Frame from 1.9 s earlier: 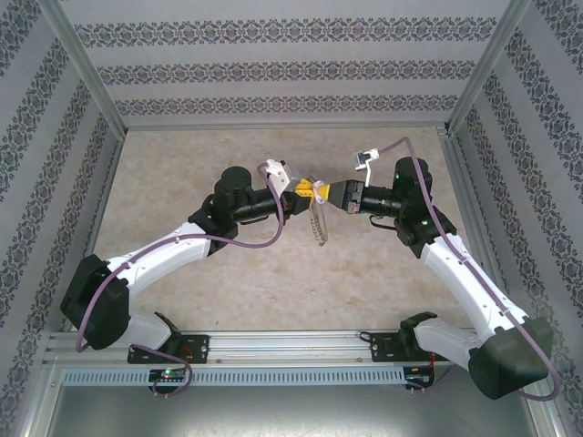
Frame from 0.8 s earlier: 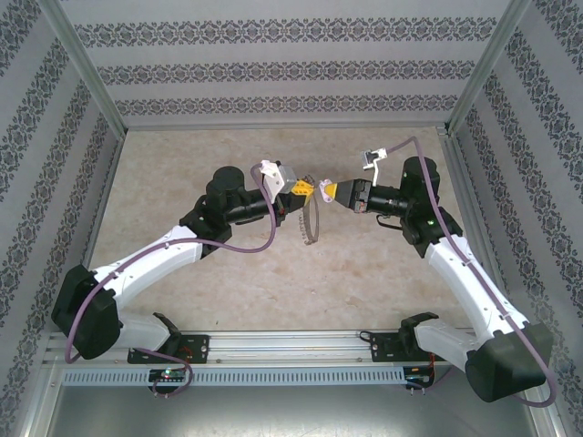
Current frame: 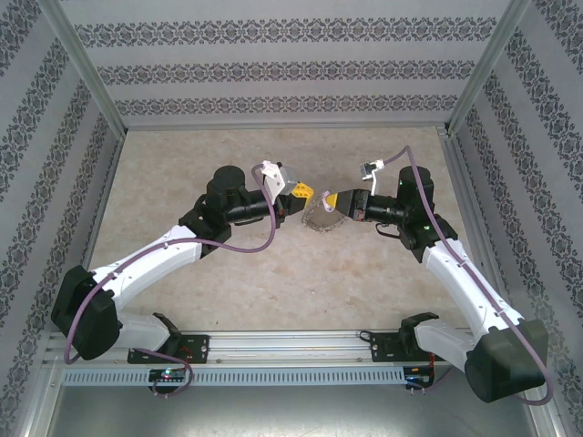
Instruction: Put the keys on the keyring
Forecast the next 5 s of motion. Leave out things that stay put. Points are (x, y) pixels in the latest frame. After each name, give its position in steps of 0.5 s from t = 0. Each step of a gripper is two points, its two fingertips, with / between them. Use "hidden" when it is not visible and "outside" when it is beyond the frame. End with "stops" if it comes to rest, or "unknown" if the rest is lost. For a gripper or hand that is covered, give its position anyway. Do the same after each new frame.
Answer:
metal keyring plate with small rings: (324, 212) (318, 215) (321, 214) (317, 214) (313, 214) (313, 213) (312, 212) (311, 208) (310, 206) (311, 208) (312, 211)
key with purple tag: (327, 201) (327, 198) (324, 192) (320, 193) (316, 194) (315, 193) (313, 193) (313, 193) (314, 193) (316, 194) (320, 194)
robot's left gripper: (313, 193)/(313, 194) (306, 194)/(310, 203) (316, 206)/(321, 218) (309, 196)/(317, 208) (306, 190)/(314, 203) (306, 189)/(314, 202) (303, 183)/(312, 194) (306, 184)/(310, 189) (308, 186)/(308, 186) (310, 189)/(310, 189) (312, 193)/(312, 193)
robot's right gripper: (328, 200)/(328, 200) (329, 197)/(329, 197) (326, 191)/(326, 191) (317, 192)/(317, 192) (316, 194)/(316, 194) (315, 194)/(315, 194) (313, 194)/(313, 194) (313, 193)/(313, 193) (313, 194)/(313, 194) (317, 191)/(318, 191) (323, 186)/(327, 186)

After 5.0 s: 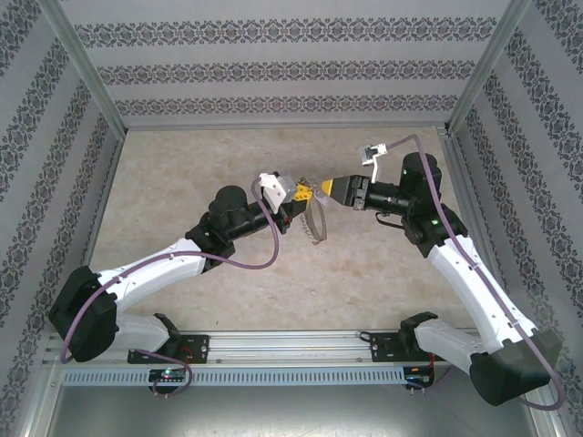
robot's right gripper: (323, 186)/(327, 186) (330, 182)/(337, 182) (333, 198)/(337, 196) (338, 197)/(342, 194) (327, 199)/(329, 197) (324, 199)/(326, 197) (323, 198)/(324, 198) (332, 198)/(334, 196) (325, 203)/(328, 200) stops

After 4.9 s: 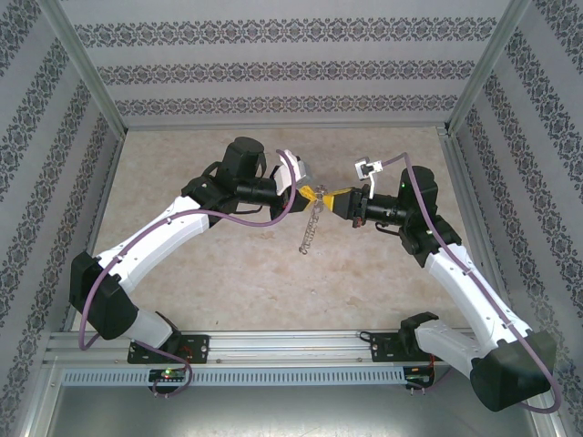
metal keyring plate with small rings: (312, 218) (316, 217) (317, 218) (317, 218) (316, 220) (314, 220) (316, 220) (315, 223) (314, 218) (314, 210) (313, 195)
key with purple tag: (319, 204) (320, 203) (320, 203) (320, 203) (320, 202) (318, 204) (317, 208) (321, 208) (322, 205) (321, 200) (322, 184)
robot's left gripper: (315, 199)/(315, 200) (315, 199)/(315, 200) (315, 199)/(315, 200) (315, 199)/(315, 200) (316, 200)/(316, 201) (315, 202)/(315, 203) (316, 203)/(316, 203) (316, 203)/(316, 203) (315, 203)/(316, 203) (294, 155)/(312, 188) (274, 112)/(300, 132)
robot's right gripper: (324, 199)/(324, 199) (325, 199)/(325, 199) (327, 203)/(327, 203) (328, 209)/(331, 207) (328, 196)/(331, 192) (322, 200)/(324, 197) (320, 200)/(323, 196) (318, 199)/(319, 197) (319, 198)/(319, 198) (322, 188)/(323, 187) (322, 168)/(322, 168)

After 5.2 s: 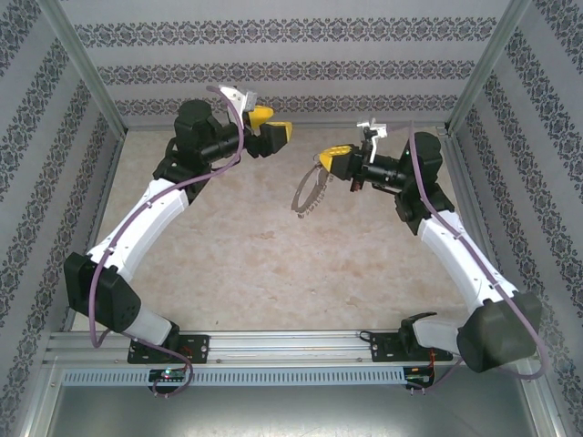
metal keyring plate with small rings: (312, 187) (305, 185) (307, 183) (305, 187) (304, 193) (302, 199) (299, 202) (300, 199) (308, 193) (307, 185) (306, 183)
key with purple tag: (323, 176) (315, 171) (312, 170) (309, 176) (308, 183) (306, 188) (304, 190) (305, 190) (307, 185) (307, 176) (307, 173)
robot's left gripper: (273, 113)/(291, 126) (293, 137)/(296, 143) (298, 152)/(299, 157) (303, 157)/(304, 162) (302, 165)/(302, 171) (300, 173)/(300, 178) (302, 176)/(301, 179) (301, 178)/(301, 178) (305, 172)/(305, 172) (305, 161)/(305, 161) (306, 160)/(306, 160)
robot's right gripper: (321, 157)/(321, 156) (313, 152)/(313, 152) (312, 152)/(313, 152) (309, 155)/(309, 155) (308, 166)/(308, 166) (305, 171)/(305, 171) (303, 173)/(303, 173) (303, 173)/(303, 173) (322, 169)/(325, 164) (313, 186)/(315, 181) (302, 187)/(305, 181)

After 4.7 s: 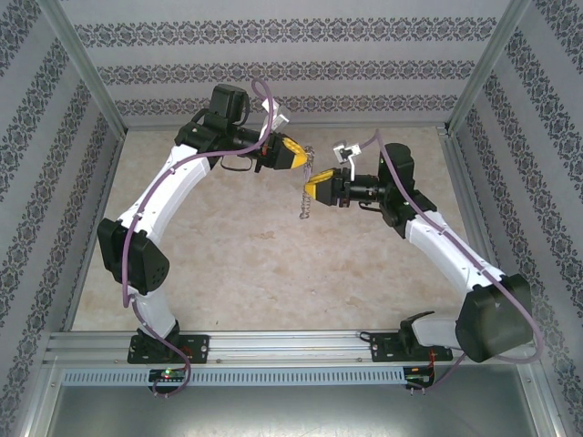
robot's right gripper: (306, 187)/(308, 183) (304, 187)/(308, 180) (305, 184)/(311, 176) (301, 182)/(307, 176) (304, 180)/(304, 179) (301, 183)/(301, 182) (304, 181)/(305, 181) (308, 184)/(308, 183) (313, 180)/(314, 180) stops

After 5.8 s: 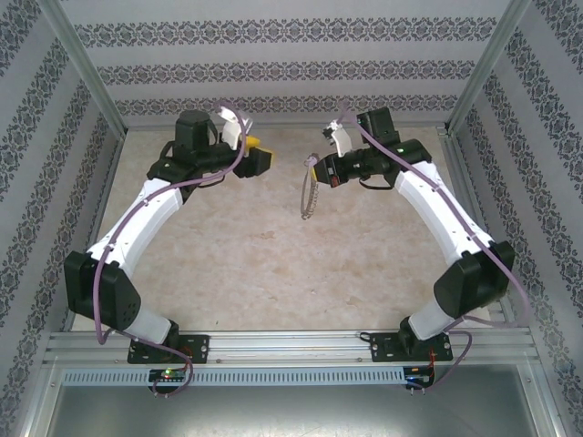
metal keyring plate with small rings: (311, 187) (248, 192) (242, 215) (246, 231) (251, 245) stops
key with purple tag: (312, 164) (260, 171) (258, 221) (264, 248) (270, 269) (268, 277) stops
robot's left gripper: (259, 143)/(274, 155) (225, 131)/(244, 137) (222, 131)/(242, 136) (223, 129)/(243, 133) (223, 128)/(243, 132) (223, 129)/(245, 133) (218, 129)/(245, 133) (191, 168)/(224, 175) (176, 211)/(208, 215) (176, 209)/(207, 211) (174, 202)/(205, 204)
robot's right gripper: (312, 174)/(312, 174) (262, 180)/(262, 180) (261, 230)/(261, 230) (270, 250)/(270, 249) (274, 277)/(275, 277) (278, 290)/(285, 287) (286, 245)/(302, 237) (347, 179)/(374, 181) (381, 192)/(413, 194) (375, 205)/(405, 205) (377, 199)/(408, 199)

